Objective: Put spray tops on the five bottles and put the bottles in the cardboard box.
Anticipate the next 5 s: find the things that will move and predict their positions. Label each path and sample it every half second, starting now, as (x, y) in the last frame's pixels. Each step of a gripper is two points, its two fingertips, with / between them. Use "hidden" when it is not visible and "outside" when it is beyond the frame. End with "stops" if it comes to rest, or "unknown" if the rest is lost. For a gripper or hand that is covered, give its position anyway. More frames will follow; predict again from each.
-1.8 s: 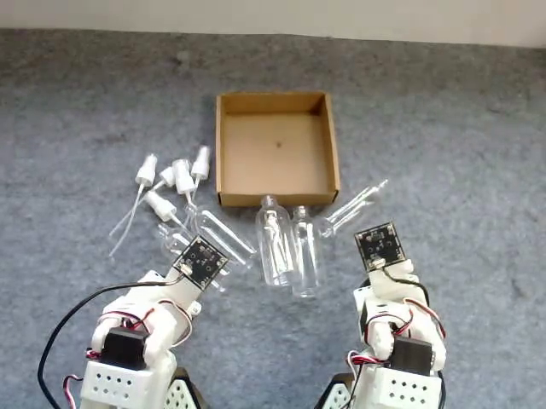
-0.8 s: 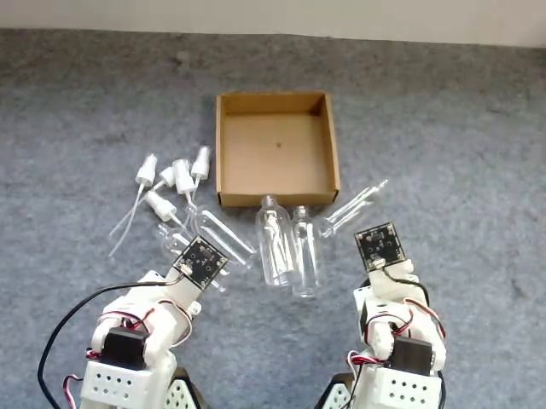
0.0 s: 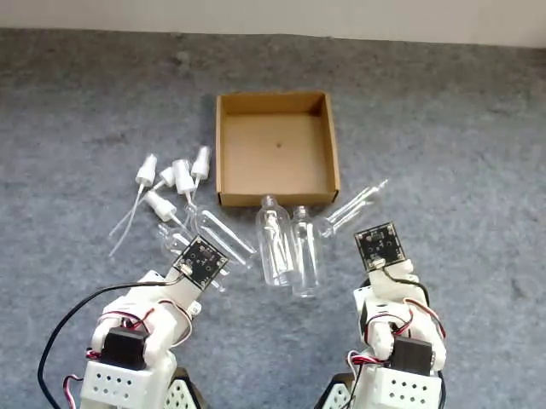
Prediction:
clear plastic bottle: (352, 210) (352, 210) (352, 210) (352, 210) (352, 210) (349, 211) (361, 217) (381, 232) (389, 236) (398, 237) hidden
clear plastic bottle: (305, 253) (305, 253) (305, 253) (305, 253) (305, 253) (305, 253) (310, 253) (315, 253) stops
left gripper: (164, 283)/(172, 289) (164, 283)/(172, 289) (148, 280)/(157, 286) stops
right gripper: (369, 282)/(381, 279) (369, 282)/(381, 279) (379, 276)/(390, 274) (387, 242)/(400, 242) (374, 194)/(395, 200) (348, 196)/(382, 208) (358, 199)/(394, 214) (383, 214)/(417, 227) (382, 199)/(421, 210) (377, 222)/(421, 225) (423, 235)/(464, 237)

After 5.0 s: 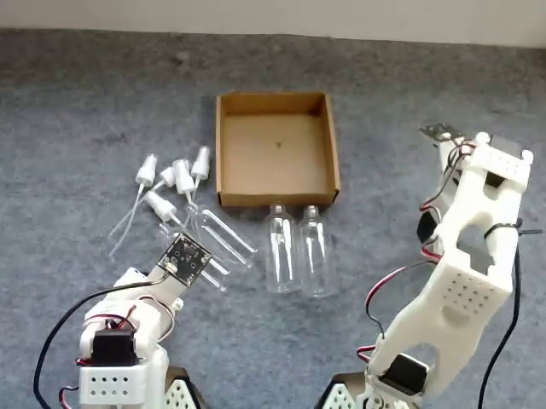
clear plastic bottle: hidden hidden hidden hidden hidden hidden hidden hidden hidden (372, 204) (291, 219)
white spray top with tube: (138, 194) (138, 194) (138, 194) (138, 194) (138, 194) (138, 194) (139, 195) (139, 189) (127, 155) (122, 149) (135, 161)
left gripper: (148, 280)/(156, 286) (148, 280)/(156, 286) (148, 280)/(156, 286) (128, 254)/(139, 259) (108, 228)/(123, 231) (108, 170)/(136, 172) (126, 147)/(154, 150) (139, 157)/(164, 159) (128, 124)/(150, 126) (112, 98)/(139, 98) (104, 90)/(131, 82)
right gripper: (423, 235)/(464, 237) (430, 233)/(468, 233) (433, 226)/(472, 229) (427, 227)/(465, 230) (421, 227)/(458, 232) (413, 241)/(449, 244) (413, 242)/(449, 245) (411, 238)/(447, 240) (403, 218)/(440, 219) (351, 199)/(387, 193) (268, 214)/(304, 193)

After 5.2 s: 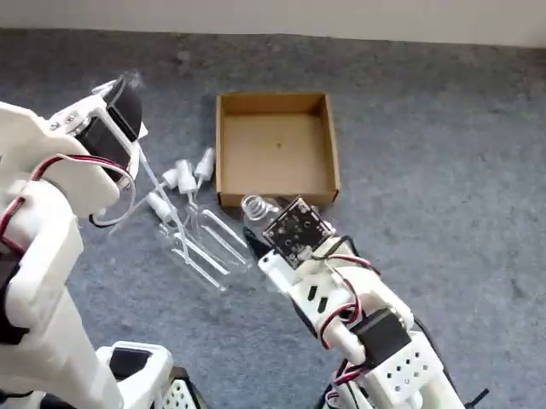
clear plastic bottle: (270, 237) (247, 244) (220, 253) (223, 250) (226, 248) (226, 248) (245, 247) (246, 247) (249, 241) (268, 203) (272, 160)
white spray top with tube: (142, 158) (123, 196) (128, 171) (140, 177) (154, 182) (169, 189) (213, 207) (231, 222) (236, 211) (256, 157) (263, 111)
left gripper: (106, 89)/(128, 78) (80, 147)/(112, 138) (73, 135)/(99, 126) (89, 142)/(112, 133) (104, 146)/(129, 136) (125, 150)/(149, 141) (185, 177)/(210, 176) (211, 196)/(236, 200) (206, 194)/(236, 199) (181, 191)/(230, 202) (190, 206)/(247, 224)
right gripper: (245, 229)/(281, 203) (228, 240)/(260, 215) (203, 266)/(234, 239) (204, 262)/(236, 235) (205, 261)/(238, 233) (205, 261)/(238, 233) (218, 247)/(253, 222) (220, 247)/(256, 222) (223, 239)/(260, 215) (240, 191)/(281, 175) (247, 143)/(290, 130)

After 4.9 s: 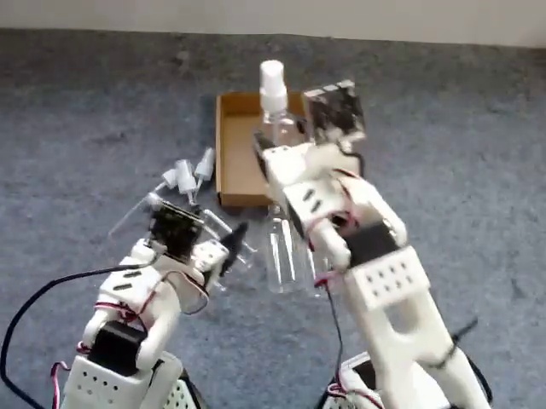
clear plastic bottle: (284, 154) (239, 178) (247, 179) (245, 143) (243, 107) hidden hidden hidden hidden hidden (237, 116)
white spray top with tube: (276, 104) (230, 134) (242, 136) (243, 105) (244, 74) (240, 74) (235, 83) (233, 87) (235, 87) hidden hidden
left gripper: (189, 207)/(247, 223) (195, 199)/(249, 225) (197, 190)/(246, 220) (179, 184)/(210, 201) (161, 178)/(174, 182) (157, 176)/(167, 178) stops
right gripper: (257, 135)/(301, 123) (220, 168)/(257, 153) (224, 166)/(265, 156) (225, 129)/(264, 121) (226, 92)/(262, 87) (222, 89)/(258, 84) (217, 95)/(253, 88) (215, 97)/(252, 89) (215, 96)/(266, 85) (214, 81)/(274, 67) (214, 57)/(276, 42)

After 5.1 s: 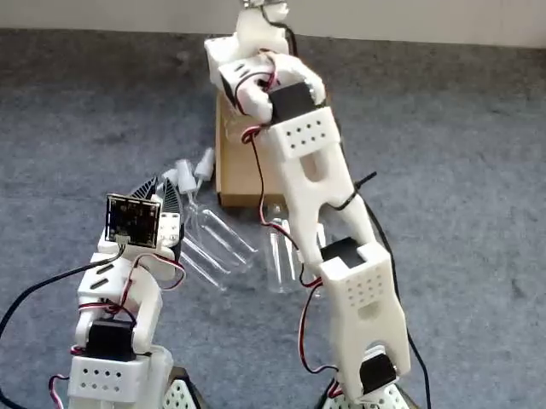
clear plastic bottle: (317, 253) (317, 253) (317, 253) (317, 253) (317, 253) (318, 253) (350, 254) (376, 252) (384, 244) (385, 239) (385, 239)
left gripper: (157, 176)/(167, 178) (157, 178)/(167, 180) (156, 177)/(166, 179) (132, 199)/(142, 199) (122, 202)/(132, 203) (122, 202)/(132, 203) (125, 206)/(135, 207) (122, 204)/(133, 204) (118, 187)/(139, 188) (130, 192)/(157, 188) (143, 209)/(172, 198)
right gripper: (215, 53)/(277, 38) (238, 68)/(300, 51) (320, 62)/(377, 56) (344, 104)/(395, 102) (301, 193)/(346, 182) (298, 240)/(338, 230) (332, 266)/(371, 261) (362, 268)/(399, 268) (369, 259)/(404, 260) stops

